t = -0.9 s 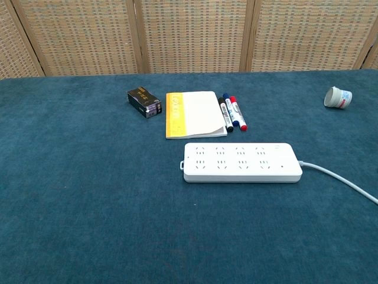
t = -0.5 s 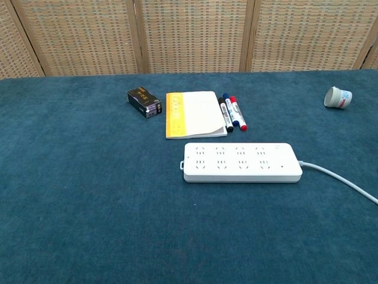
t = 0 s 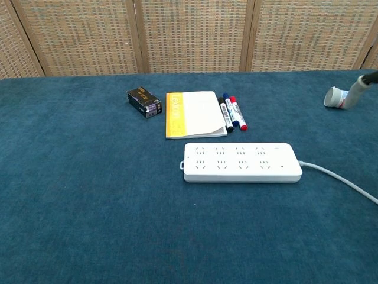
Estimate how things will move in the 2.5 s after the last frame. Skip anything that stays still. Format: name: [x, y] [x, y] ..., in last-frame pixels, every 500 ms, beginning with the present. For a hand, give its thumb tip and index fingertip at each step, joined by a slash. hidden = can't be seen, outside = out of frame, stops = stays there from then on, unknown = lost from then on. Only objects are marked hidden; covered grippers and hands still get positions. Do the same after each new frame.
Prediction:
five-fingered robot hand: [377, 108]/[347, 107] [313, 134]/[292, 144] [292, 144]/[275, 153] [294, 146]/[278, 156] [292, 147]/[279, 158] [290, 139]/[276, 148]

